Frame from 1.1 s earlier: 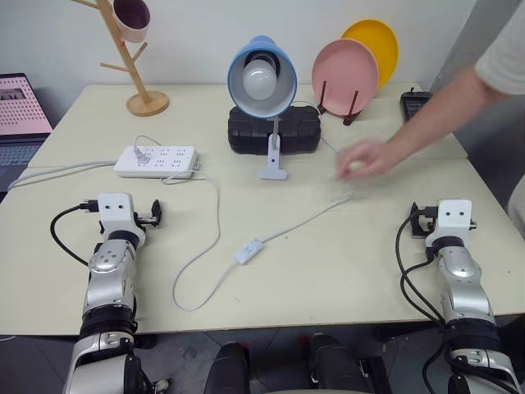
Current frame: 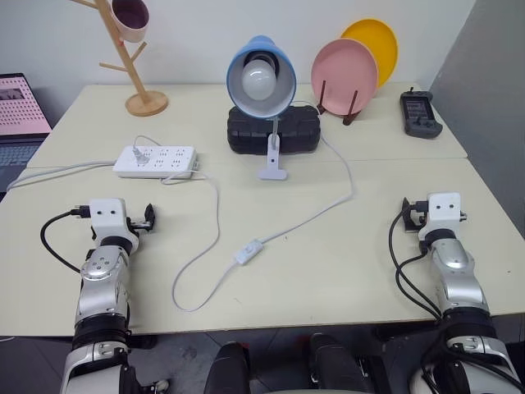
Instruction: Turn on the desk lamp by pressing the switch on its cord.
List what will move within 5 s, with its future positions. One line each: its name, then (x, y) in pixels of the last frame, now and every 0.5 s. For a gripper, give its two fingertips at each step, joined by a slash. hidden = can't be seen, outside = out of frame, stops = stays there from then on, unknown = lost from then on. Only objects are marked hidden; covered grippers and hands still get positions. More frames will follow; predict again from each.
white inline cord switch: (249, 251) (249, 251) (249, 251) (249, 251) (250, 251) (252, 247) (268, 230) (300, 205) (309, 206) stops
left gripper: (103, 204)/(150, 204) (123, 211)/(167, 216) (209, 238)/(237, 261) (229, 246)/(253, 270) (235, 250)/(252, 267) (242, 250)/(252, 259) (259, 232)/(268, 242) (289, 205)/(299, 217) (297, 205)/(308, 218) stops
right gripper: (405, 197)/(449, 196) (398, 195)/(440, 193) (383, 187)/(419, 176) (382, 193)/(419, 183) (379, 216)/(405, 196) (359, 250)/(370, 218) (329, 251)/(336, 228) (306, 208)/(313, 217) (299, 193)/(309, 209) (303, 200)/(310, 209) (305, 205)/(312, 211)

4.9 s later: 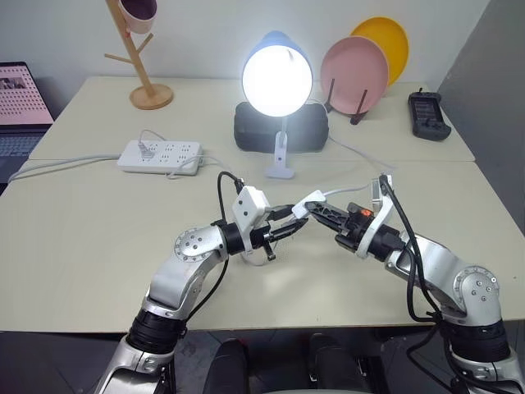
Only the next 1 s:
white inline cord switch: (309, 204) (309, 204) (301, 229)
left gripper: (297, 206)/(308, 219) (296, 205)/(308, 218) (290, 227)/(298, 239)
right gripper: (304, 204)/(312, 210) (306, 207)/(312, 213) (341, 239)/(357, 231)

